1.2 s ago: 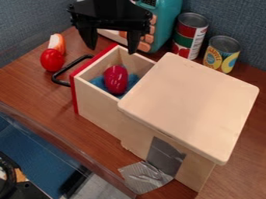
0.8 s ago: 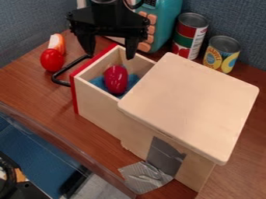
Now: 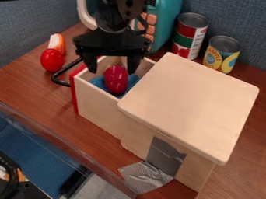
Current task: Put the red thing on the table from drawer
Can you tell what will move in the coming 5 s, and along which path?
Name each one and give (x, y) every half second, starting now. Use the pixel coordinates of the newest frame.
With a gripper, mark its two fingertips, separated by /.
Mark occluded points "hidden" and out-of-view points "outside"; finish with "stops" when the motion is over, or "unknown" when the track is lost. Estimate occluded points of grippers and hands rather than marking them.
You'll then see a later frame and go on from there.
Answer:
dark red toy fruit: (116, 79) (116, 79) (116, 79) (115, 79) (115, 79) (116, 79) (116, 79) (116, 79) (118, 69) (116, 55) (94, 33)
black robot gripper: (94, 73)/(131, 74) (98, 78)/(135, 79) (98, 79)/(134, 79) (101, 79)/(129, 78) (107, 71)/(123, 70) (112, 58)/(120, 57) (102, 72)/(125, 69) (95, 87)/(130, 84) (100, 79)/(133, 76) (101, 64)/(131, 61) (81, 42)/(109, 39)

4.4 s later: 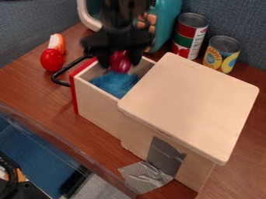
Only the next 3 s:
dark red toy fruit: (120, 59) (99, 38) (77, 16) (77, 30) (81, 40) (77, 46) (75, 46)
black robot gripper: (105, 68)/(136, 65) (85, 47)/(113, 43) (65, 25)/(91, 21) (66, 39)/(89, 35) (70, 49)/(92, 45) (65, 51)/(90, 48) (61, 30)/(91, 26)

